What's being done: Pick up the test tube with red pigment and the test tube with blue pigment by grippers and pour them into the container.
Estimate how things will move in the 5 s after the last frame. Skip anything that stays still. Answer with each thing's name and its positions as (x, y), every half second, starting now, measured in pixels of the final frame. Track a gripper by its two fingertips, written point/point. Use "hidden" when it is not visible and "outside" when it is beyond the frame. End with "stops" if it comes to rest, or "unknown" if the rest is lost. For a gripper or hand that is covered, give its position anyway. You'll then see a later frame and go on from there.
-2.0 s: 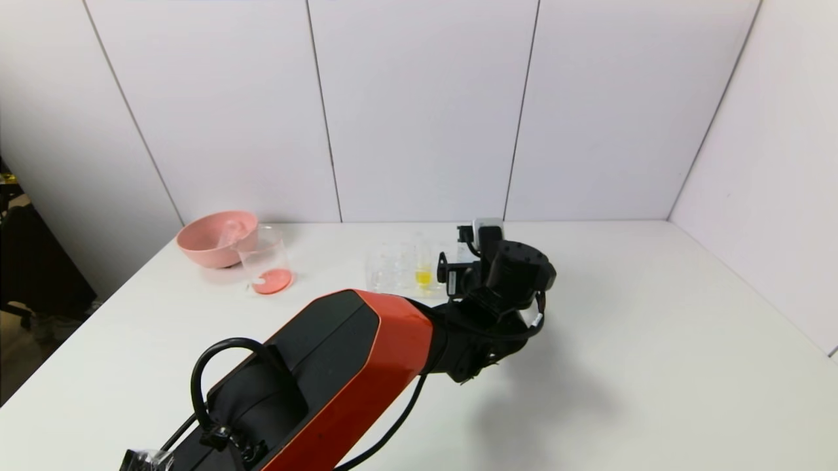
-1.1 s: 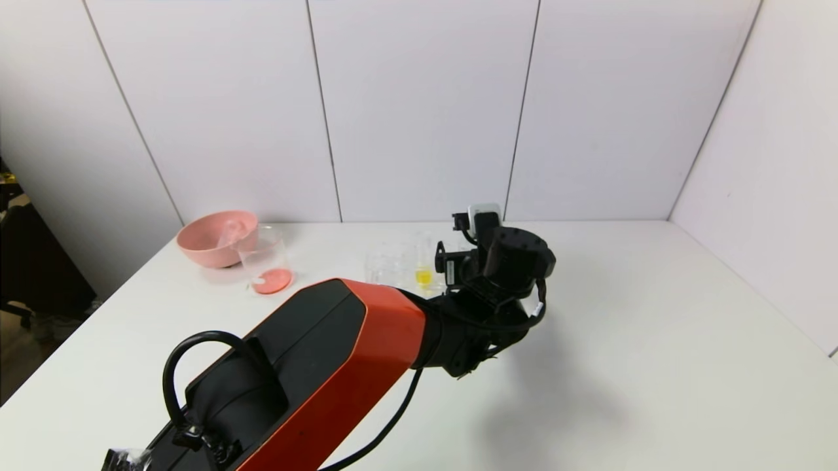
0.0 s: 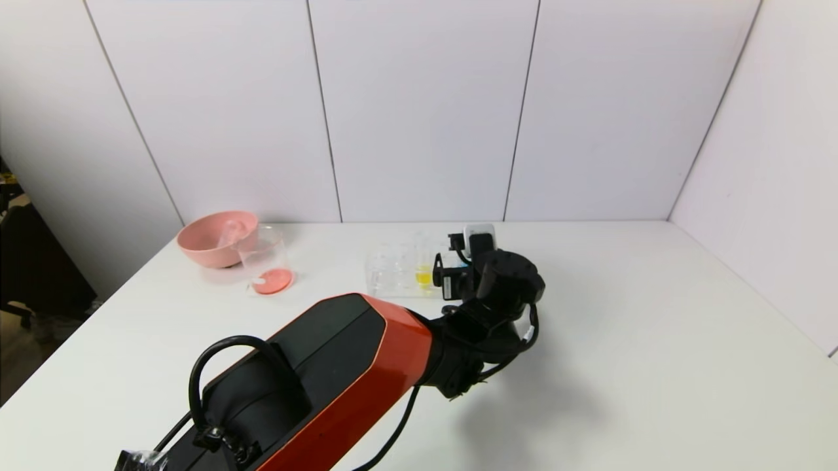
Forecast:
robot's left gripper: (446, 263)/(498, 259) (446, 266)/(498, 263) (448, 248)/(502, 244) (445, 209)/(505, 207) (442, 233)/(505, 228) (447, 255)/(506, 251) (451, 247)/(506, 247) (451, 250)/(503, 251) (465, 250)/(481, 250) (467, 247)/(479, 247) (471, 223)/(484, 222)

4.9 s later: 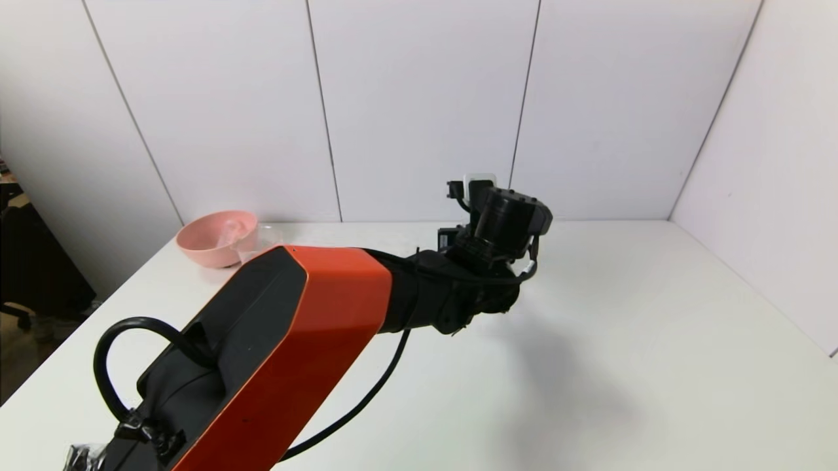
test tube with blue pigment: hidden hidden hidden (334, 246) (200, 239) (196, 229) (196, 224) (202, 227) (210, 229) stops
robot's left gripper: (468, 229)/(481, 229) (472, 211)/(486, 211) (451, 229)/(466, 231) (330, 231)/(344, 234) (201, 224)/(212, 228) (187, 223)/(196, 226) (202, 206)/(210, 209) (200, 225)/(206, 231) (211, 224)/(216, 232) (226, 218)/(230, 228) (228, 216)/(232, 227)

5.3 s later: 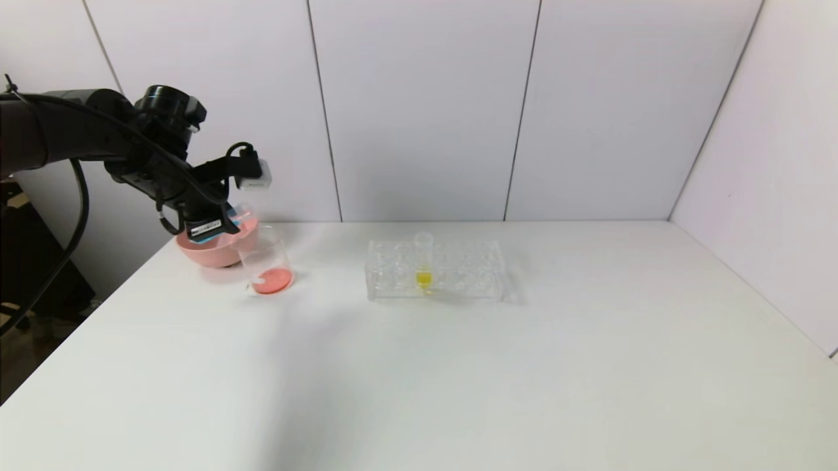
robot's left gripper: (231, 216)/(234, 227) (228, 221)/(230, 233) (223, 223)/(224, 235) (220, 225)/(221, 237) (220, 227)/(220, 239) (222, 226)/(222, 238) (219, 227)/(218, 239) (216, 224)/(215, 237) (217, 223)/(216, 235) (224, 225)/(223, 237) (216, 211)/(220, 223)

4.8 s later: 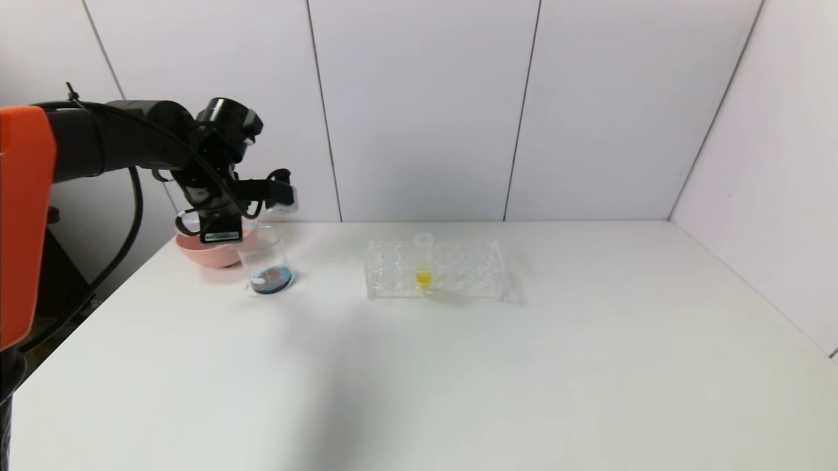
test tube with blue pigment: (219, 225) (214, 216) (215, 231) (208, 230) (200, 226) (196, 222) (203, 225) (210, 231) stops
robot's left gripper: (227, 218)/(228, 230) (220, 199)/(230, 208) (216, 217)/(230, 219) (159, 181)/(175, 178) (167, 185)/(182, 181) (182, 188)/(195, 184) (181, 194)/(202, 187) (165, 203)/(219, 186) (168, 219)/(230, 204) (135, 239)/(206, 234) outside/(66, 294)

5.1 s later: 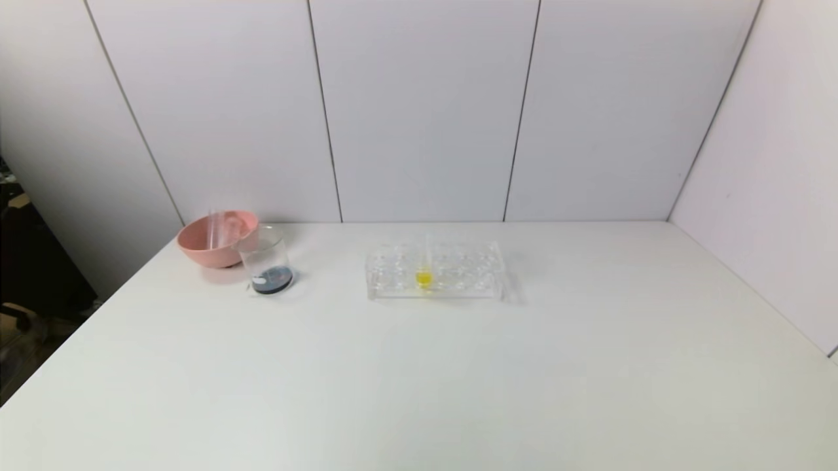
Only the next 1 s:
robot's left gripper: outside/(7, 346) outside outside

